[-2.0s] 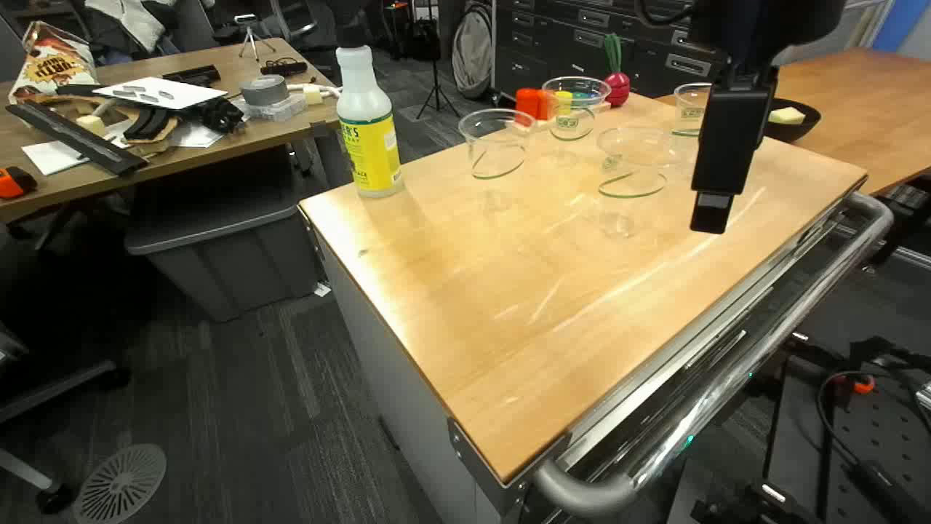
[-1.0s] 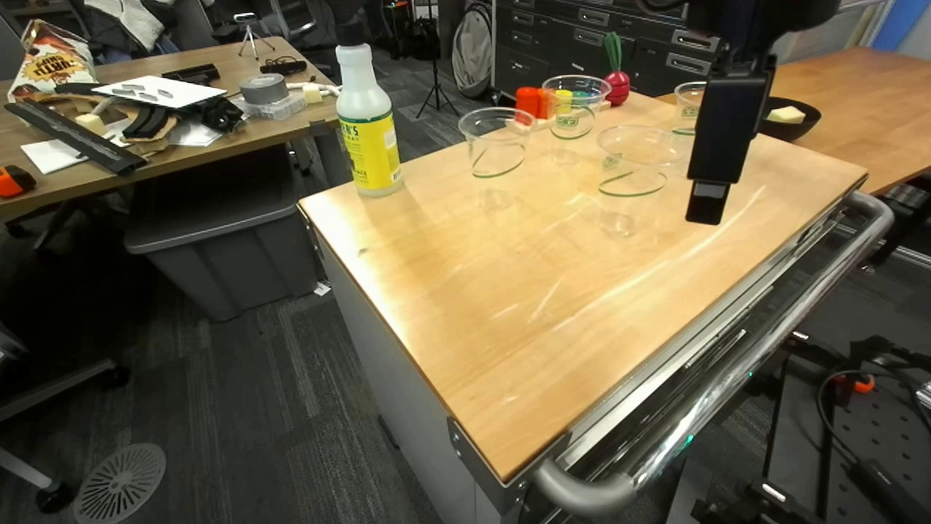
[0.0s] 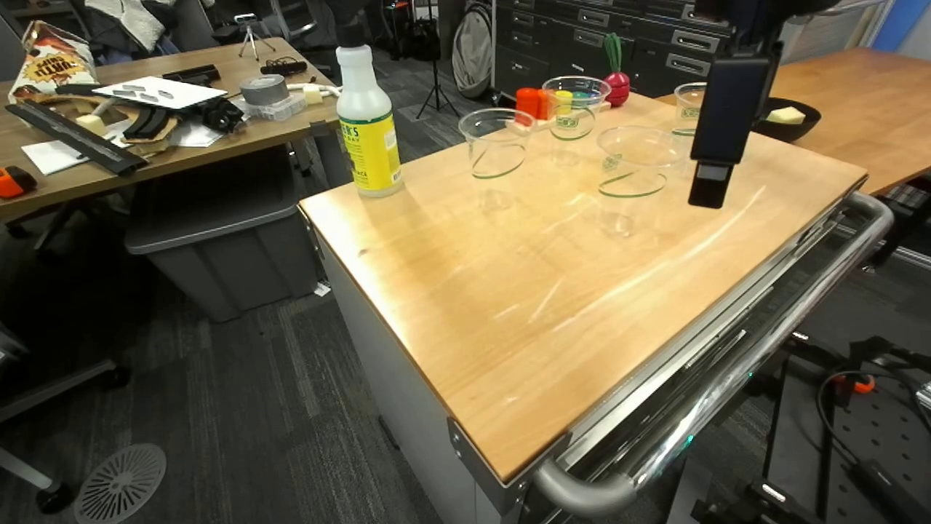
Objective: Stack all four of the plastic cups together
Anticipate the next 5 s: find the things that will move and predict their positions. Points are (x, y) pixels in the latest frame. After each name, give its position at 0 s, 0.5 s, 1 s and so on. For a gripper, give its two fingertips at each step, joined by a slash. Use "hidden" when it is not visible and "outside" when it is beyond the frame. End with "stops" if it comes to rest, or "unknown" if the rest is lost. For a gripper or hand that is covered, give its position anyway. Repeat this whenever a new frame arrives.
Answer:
clear plastic cup: (631, 180) (631, 180) (631, 180) (631, 180) (631, 180) (634, 176) (641, 140) (615, 36) (538, 5) (505, 43) (508, 85)
gripper: (723, 154)/(706, 202) (760, 91)/(724, 117) (732, 103)/(689, 117) (690, 117)/(645, 132) (674, 144)/(655, 152) (665, 149)/(663, 150) (683, 116)/(681, 116) outside outside (543, 7)/(540, 5) (538, 56)/(535, 54)

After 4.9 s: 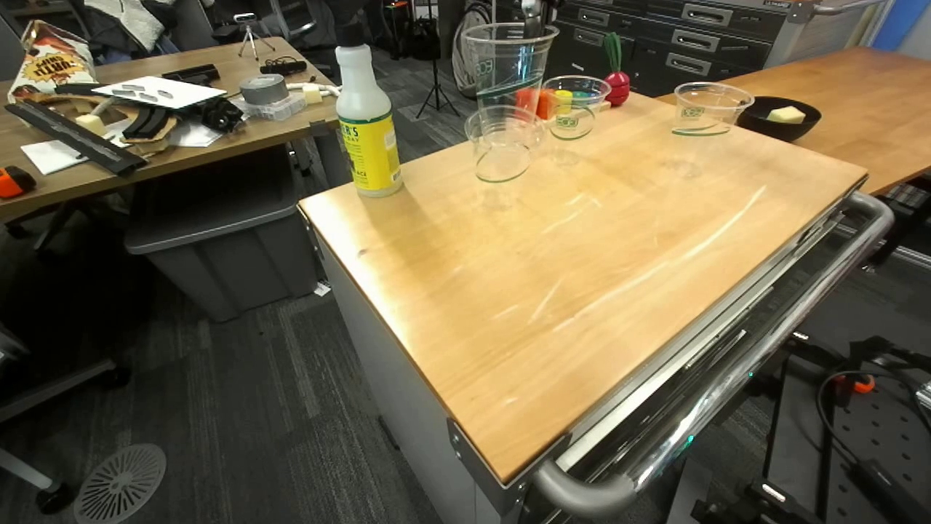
clear plastic cup: (508, 80) (508, 115) (508, 144) (508, 155) (508, 155) (509, 154) (518, 145) (527, 137) (558, 86) (594, 32) (606, 15)
clear plastic cup: (502, 157) (508, 157) (509, 159) (507, 160) (507, 160) (508, 158) (517, 150) (525, 142) (555, 93) (591, 38) (603, 21)
gripper: (540, 51)/(537, 50) (532, 83)/(529, 82) (550, 95)/(528, 92) (563, 95)/(526, 93) (560, 109)/(524, 115) (552, 127)/(528, 132) (545, 132)/(541, 133) (555, 134)/(551, 133) (599, 70)/(596, 68) outside outside

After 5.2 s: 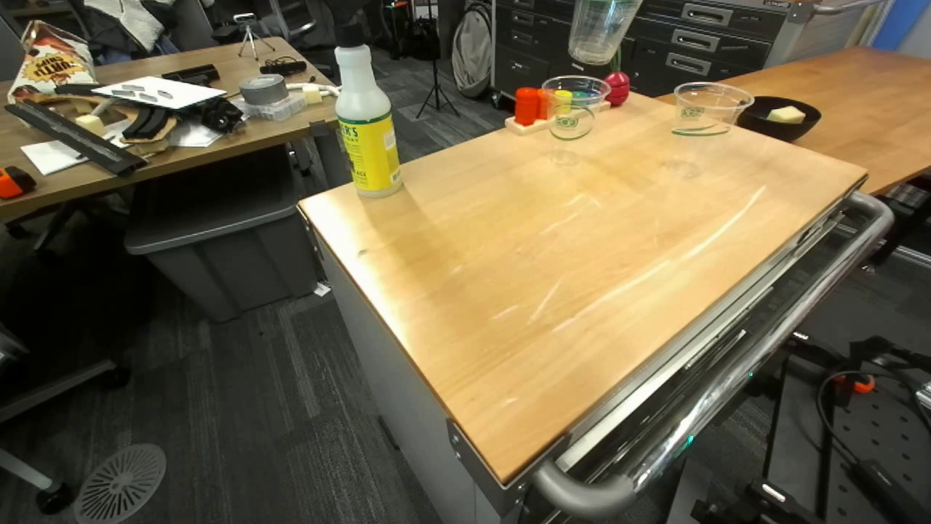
clear plastic cup: (605, 9) (596, 8) (589, 36) (585, 46) (576, 87) (573, 113) stops
clear plastic cup: (602, 15) (595, 12) (588, 42) (583, 52) (576, 93) (573, 117) stops
gripper: outside outside (632, 10)/(627, 8) (627, 18)/(622, 16) (620, 41)/(609, 36) (637, 43)/(595, 26) (634, 43)/(582, 33) (630, 61)/(579, 66) (619, 71)/(569, 76) (608, 87)/(564, 92) (601, 111)/(585, 113)

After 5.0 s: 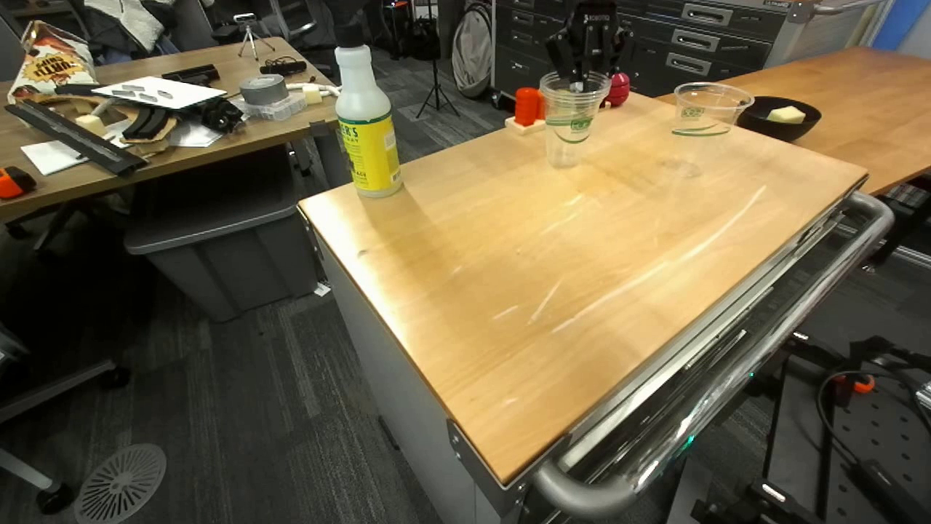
clear plastic cup: (572, 115) (611, 77) (649, 40) (701, 29) (737, 34) (735, 36) (739, 45) (738, 58) (720, 103) (715, 116) (715, 116)
clear plastic cup: (570, 119) (608, 82) (647, 45) (698, 35) (734, 40) (732, 42) (737, 51) (735, 64) (718, 107) (713, 121) (714, 121)
clear plastic cup: (570, 124) (607, 88) (644, 52) (695, 42) (730, 47) (728, 49) (732, 57) (731, 70) (715, 112) (710, 125) (711, 125)
gripper: (601, 111)/(585, 113) (615, 102)/(612, 102) (663, 46)/(659, 45) (771, 6)/(767, 5) (774, 41)/(770, 39) (770, 43)/(765, 41) (780, 49)/(776, 48) (776, 62)/(771, 61) (785, 78)/(749, 72) (816, 54)/(750, 45) outside

